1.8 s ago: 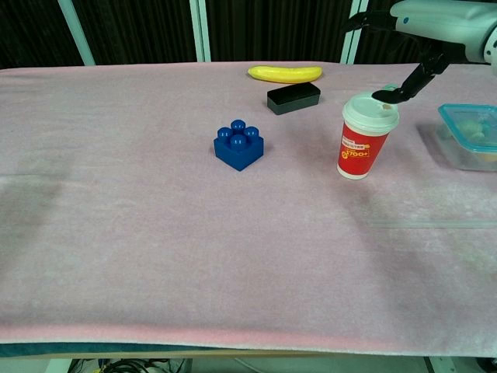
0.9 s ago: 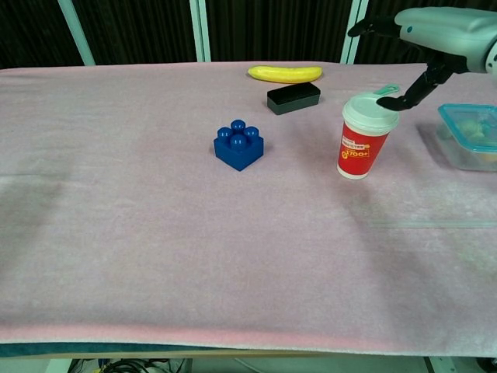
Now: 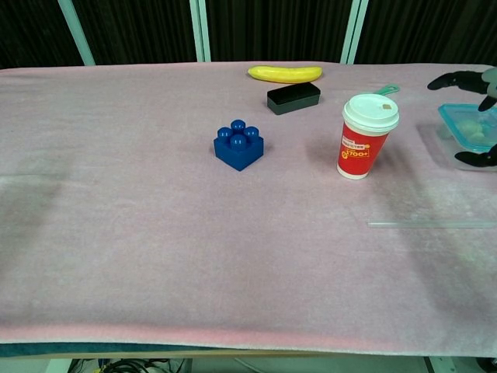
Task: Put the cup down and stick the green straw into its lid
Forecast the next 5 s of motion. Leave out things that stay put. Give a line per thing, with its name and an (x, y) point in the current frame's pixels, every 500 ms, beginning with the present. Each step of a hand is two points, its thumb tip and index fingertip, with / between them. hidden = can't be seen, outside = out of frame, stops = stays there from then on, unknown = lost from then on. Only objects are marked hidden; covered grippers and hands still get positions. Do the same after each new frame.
translucent green straw: (433, 225) (433, 225) (433, 225) (433, 225) (432, 226) (432, 228) (432, 228) (440, 200) (478, 101) (487, 16) (429, 5)
five-fingered robot hand: (456, 156)/(429, 87) (435, 214)/(415, 179) (422, 228)/(413, 208) (416, 229)/(410, 214) (408, 231)/(406, 219) (401, 230)/(400, 220) (401, 230)/(401, 220) (409, 200)/(408, 190) (446, 113)/(446, 103) outside outside

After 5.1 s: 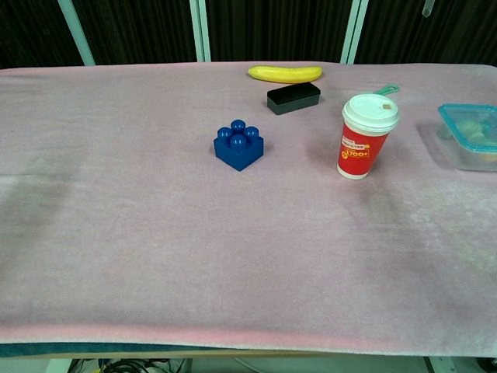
translucent green straw: (429, 5) (423, 16) (408, 26) (403, 30) (404, 33) (407, 35) (406, 37) (405, 39) (403, 43) (402, 51) (398, 68)
five-fingered robot hand: outside (433, 0)/(432, 0) (422, 0)/(418, 0) (416, 0)/(412, 0) (417, 0)/(413, 0) (418, 0)/(415, 0) (416, 2)/(413, 0) (415, 4)/(412, 0) (412, 9)/(411, 3) (412, 19)/(411, 12) (405, 42)/(405, 36)

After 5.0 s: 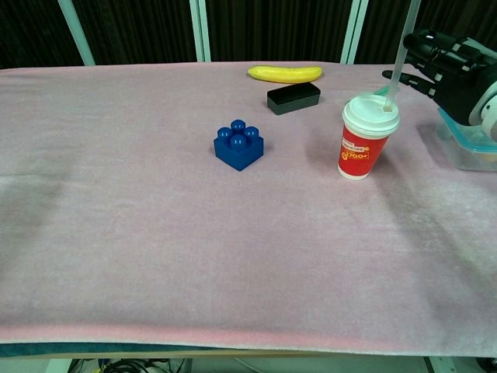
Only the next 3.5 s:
translucent green straw: (398, 68) (394, 88) (391, 103) (388, 112) stops
five-fingered robot hand: (405, 42)/(405, 36) (400, 68)/(402, 62) (397, 87)/(400, 79) (395, 100)/(390, 82) (413, 86)/(409, 67) (467, 99)/(475, 53) outside outside

